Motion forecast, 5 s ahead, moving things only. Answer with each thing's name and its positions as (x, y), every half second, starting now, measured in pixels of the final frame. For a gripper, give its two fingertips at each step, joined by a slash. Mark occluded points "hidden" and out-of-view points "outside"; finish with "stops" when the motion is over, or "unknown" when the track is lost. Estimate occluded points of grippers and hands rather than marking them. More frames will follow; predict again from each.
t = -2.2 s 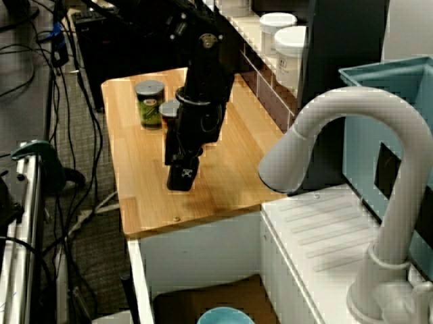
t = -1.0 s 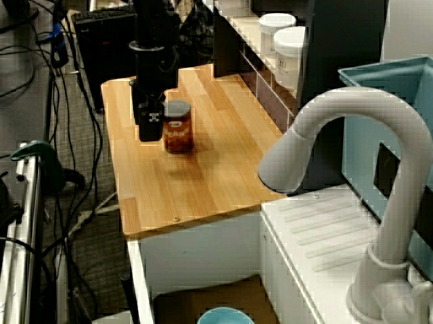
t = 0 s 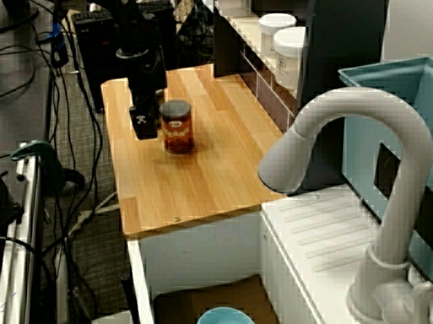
orange can: (177, 126) (186, 128) (212, 135) (231, 140) stops
green can: (152, 105) (152, 105) (152, 105) (152, 105) (152, 105) (152, 105) (152, 105) (152, 105) (152, 105) (154, 94) (153, 84)
black robot gripper: (147, 138)/(146, 131) (163, 150)/(162, 143) (194, 153)/(192, 146) (215, 157)/(214, 150) (197, 145)/(196, 138) (175, 134)/(174, 128) (164, 131)/(162, 124) (151, 133)/(150, 126) (158, 126)/(156, 119) (160, 110)/(158, 104) (161, 96)/(158, 90)

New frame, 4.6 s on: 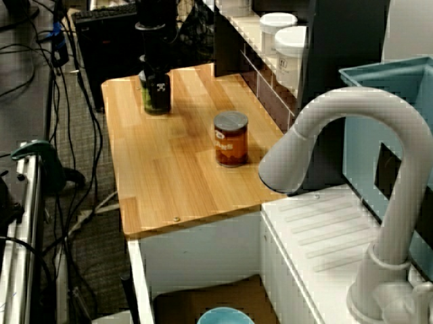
green can: (155, 92) (153, 82) (152, 76) stops
black robot gripper: (161, 107)/(158, 101) (161, 93)/(158, 87) (163, 81)/(160, 76) (167, 73)/(164, 68) (161, 58)/(158, 53) (151, 41)/(148, 36) (150, 37)/(147, 33) (151, 38)/(149, 33) (152, 45)/(149, 40) (147, 59)/(145, 53) (146, 67)/(145, 62)

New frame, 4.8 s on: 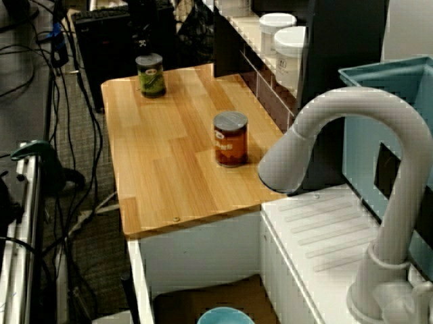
green can: (152, 76) (157, 82) (162, 88) (163, 94) (163, 99) (164, 101) (164, 101) (165, 101) (173, 102) (188, 104) (190, 104)
black robot gripper: (143, 65)/(142, 59) (151, 71)/(150, 65) (158, 76)/(157, 71) (158, 78)/(156, 72) (157, 79)/(156, 73) (140, 83)/(140, 77) (125, 96)/(124, 89) (126, 111)/(125, 104) (148, 115)/(147, 109) (162, 117)/(161, 110) (159, 116)/(158, 110)

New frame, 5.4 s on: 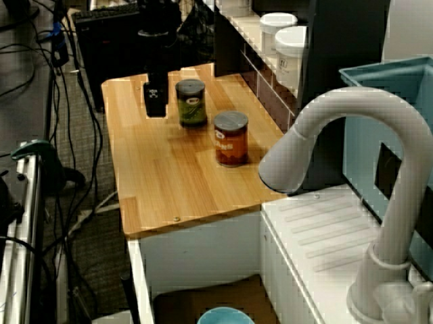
black robot gripper: (156, 116)/(156, 109) (155, 125)/(156, 118) (161, 138)/(162, 131) (165, 157)/(166, 149) (173, 157)/(173, 149) (188, 144)/(187, 136) (208, 127)/(206, 121) (221, 114)/(218, 108) (222, 109)/(218, 103) (222, 107)/(219, 102) (228, 106)/(225, 100)

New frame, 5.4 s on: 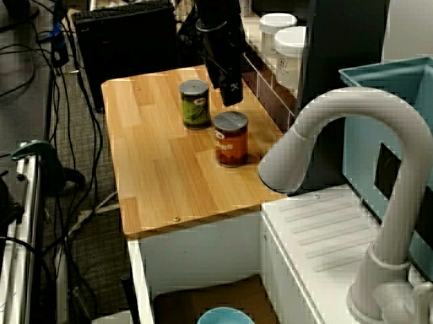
orange can: (231, 139) (232, 149) (232, 159) (234, 171) (238, 187) (241, 216) (235, 292) stops
light blue bowl: (225, 323) (225, 323) (225, 323) (225, 323) (225, 323) (229, 321) (249, 310) stops
black robot gripper: (233, 104)/(229, 99) (230, 119)/(226, 113) (226, 135)/(223, 128) (225, 149)/(222, 142) (220, 162)/(217, 154) (206, 169)/(205, 161) (196, 163)/(195, 155) (188, 127)/(187, 120) (192, 105)/(189, 99) (210, 85)/(206, 80) (215, 78)/(211, 74)

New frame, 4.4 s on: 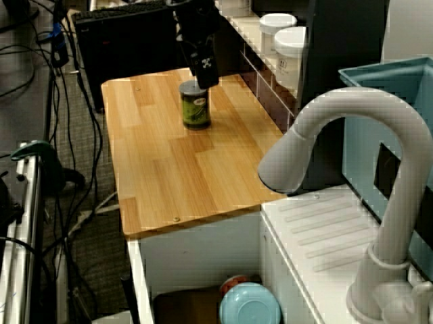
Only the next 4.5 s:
green can: (196, 105) (196, 105) (196, 105) (196, 105) (196, 105) (192, 106) (186, 109) (179, 112) (171, 116) (167, 117)
black robot gripper: (208, 86)/(205, 81) (214, 80)/(210, 75) (218, 81)/(214, 76) (219, 86)/(215, 81) (220, 91)/(216, 85) (215, 99)/(212, 93) (207, 109)/(204, 103) (193, 108)/(190, 102) (179, 106)/(177, 100) (162, 105)/(160, 99)

